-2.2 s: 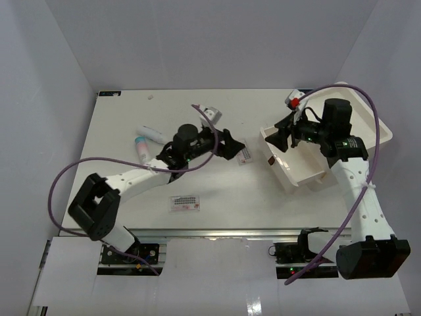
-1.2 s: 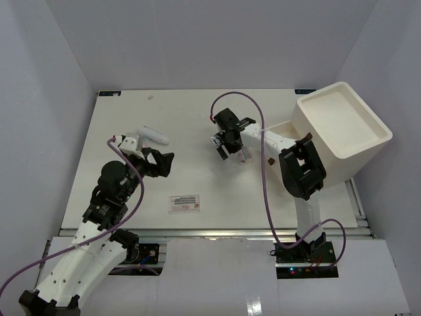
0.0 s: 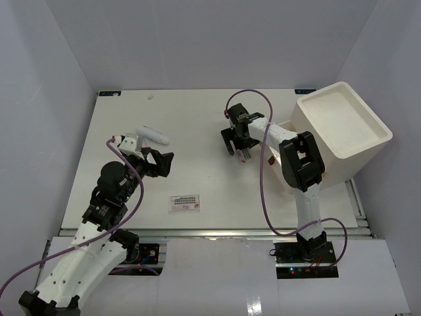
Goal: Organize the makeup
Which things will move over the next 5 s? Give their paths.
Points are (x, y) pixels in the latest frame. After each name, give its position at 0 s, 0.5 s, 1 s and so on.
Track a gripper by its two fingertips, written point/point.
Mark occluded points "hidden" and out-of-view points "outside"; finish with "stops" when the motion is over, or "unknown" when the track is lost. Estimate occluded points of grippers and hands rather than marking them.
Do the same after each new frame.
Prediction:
small clear eyelash box: (243, 152) (241, 152) (233, 148) (253, 140) (283, 146) (283, 149) (283, 149) hidden hidden hidden hidden
clear eyelash box with pink label: (184, 203) (184, 203) (184, 203) (184, 203) (184, 203) (184, 203) (184, 203) (185, 202) (187, 198) (188, 196) (189, 194)
robot's left gripper: (151, 147)/(172, 152) (151, 147)/(172, 152) (151, 147)/(172, 153) (154, 148)/(175, 154) (156, 149)/(177, 156) (167, 155)/(185, 162) (169, 199)/(185, 186) (173, 221)/(187, 203) (175, 215)/(188, 197) (175, 206)/(187, 188) (178, 201)/(188, 183)
robot's right gripper: (233, 154)/(249, 148) (232, 155)/(245, 150) (217, 161)/(223, 153) (265, 131)/(277, 121) (276, 143)/(290, 133) (264, 144)/(278, 130) (249, 170)/(254, 153) (250, 172)/(255, 153) stops

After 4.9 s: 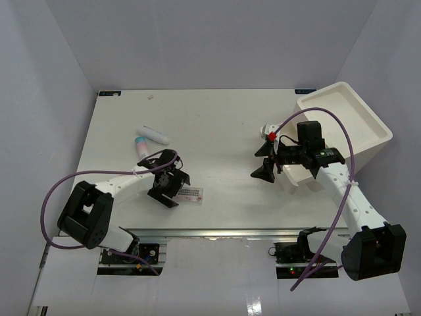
clear eyelash box with pink label: (188, 194) (190, 192) (193, 191) (199, 185) (225, 158) (267, 137) (286, 142) (285, 145) (285, 147) hidden hidden
robot's left gripper: (177, 203)/(188, 185) (178, 193)/(189, 176) (178, 191)/(191, 178) (186, 188)/(197, 177) (216, 151)/(226, 145) (273, 126)/(282, 123) (276, 129)/(289, 124) (272, 124)/(285, 120) (199, 108)/(213, 107) (161, 150)/(179, 151) (157, 146)/(176, 147)
robot's right gripper: (250, 174)/(254, 155) (250, 175)/(254, 156) (250, 175)/(254, 156) (252, 173)/(257, 154) (264, 165)/(272, 141) (277, 155)/(292, 129) (278, 159)/(294, 134) (278, 160)/(293, 135) (266, 169)/(277, 145) (249, 171)/(252, 166) (266, 164)/(274, 156)

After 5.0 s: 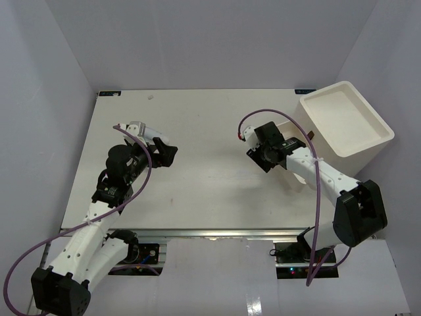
white drawer with brown tab: (301, 154) (316, 149) (325, 145) stops
white drawer with brown tab: (314, 159) (320, 156) (320, 156) (320, 156) (320, 156) (320, 156) (320, 156) (320, 156) (320, 156) (316, 158) (302, 160)
robot's left gripper: (157, 146)/(176, 147) (158, 146)/(177, 148) (168, 148)/(185, 152) (185, 152)/(196, 159) (241, 160)/(249, 165) (280, 159)/(288, 170) (296, 148)/(303, 159) (300, 150)/(307, 161) (305, 155)/(306, 156) (298, 158)/(299, 160) (276, 161)/(282, 168)
robot's right gripper: (265, 165)/(272, 157) (282, 158)/(294, 147) (294, 152)/(308, 141) (287, 155)/(304, 141) (277, 139)/(294, 119) (280, 123)/(303, 105) (276, 124)/(296, 108) (280, 124)/(299, 110) (281, 125)/(299, 110) stops

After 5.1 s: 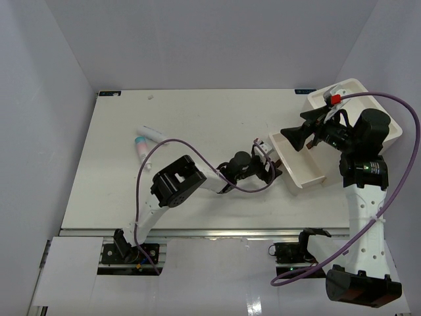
white bottle: (153, 135) (153, 135) (153, 135) (153, 135) (153, 135) (153, 135) (153, 134) (170, 140) (205, 144) (257, 135) (284, 148)
robot's left gripper: (271, 159)/(282, 171) (247, 145)/(260, 156) (181, 134)/(198, 143) (139, 142)/(163, 148) (132, 142)/(157, 146) (132, 142)/(157, 146) (132, 143)/(157, 146) (134, 143)/(158, 146) (135, 143)/(159, 148) (137, 144)/(161, 149) (141, 144)/(164, 150)
robot's right gripper: (282, 129)/(300, 114) (284, 121)/(302, 107) (225, 129)/(236, 114) (175, 142)/(185, 129) (163, 141)/(173, 129) (155, 146)/(166, 132) (157, 141)/(163, 134) (170, 144)/(176, 138) (201, 153)/(206, 145) (263, 138)/(272, 131) (291, 160)/(302, 156)

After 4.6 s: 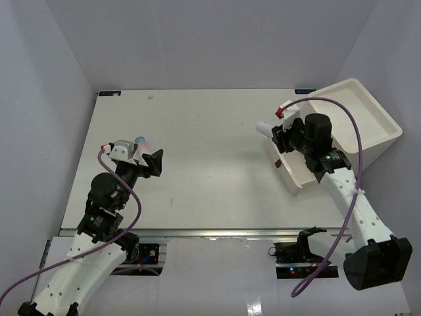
white bottle: (270, 132) (288, 152) (300, 166) (302, 166) stops
pink and teal bottle: (143, 152) (143, 152) (143, 152) hidden (143, 152) (143, 152) (154, 153) (196, 154) (242, 155) (251, 151) (254, 150)
robot's left gripper: (138, 144)/(162, 149) (141, 144)/(164, 150) (148, 147)/(170, 152) (145, 153)/(165, 151) (136, 154)/(154, 147) (136, 157)/(149, 151) (149, 156)/(159, 152) (211, 152)/(217, 151) (245, 154)/(248, 157) (254, 149)/(257, 153) (258, 151)/(260, 155)
robot's right gripper: (273, 138)/(283, 132) (291, 163)/(303, 157) (275, 161)/(291, 147) (255, 176)/(260, 160) (257, 176)/(263, 160) (260, 174)/(268, 158) (263, 173)/(271, 156) (269, 168)/(278, 154) (263, 151)/(271, 142) (252, 143)/(256, 135) (249, 139)/(251, 137)

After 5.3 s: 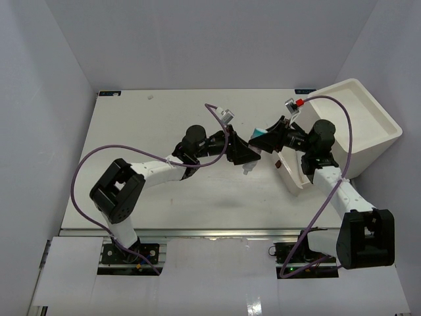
pink and teal bottle: (254, 150) (272, 135) (284, 150) (293, 163) (293, 163) (294, 165) (297, 164) hidden hidden hidden hidden
white drawer with brown tab: (299, 161) (299, 161) (299, 161) (299, 161) (299, 161) (299, 161) (305, 160) (315, 157) (318, 156) stops
robot's left gripper: (256, 149)/(260, 156) (232, 137)/(243, 152) (193, 154)/(209, 169) (188, 152)/(205, 169) (187, 152)/(204, 168) (184, 152)/(202, 168) stops
robot's right gripper: (249, 140)/(251, 136) (263, 127)/(271, 122) (282, 148)/(292, 143) (283, 153)/(296, 147) (277, 143)/(286, 138) (263, 163)/(263, 163) (282, 164)/(282, 164) (298, 159)/(298, 159) (303, 158)/(303, 158) (305, 157)/(306, 156) (289, 145)/(290, 145)

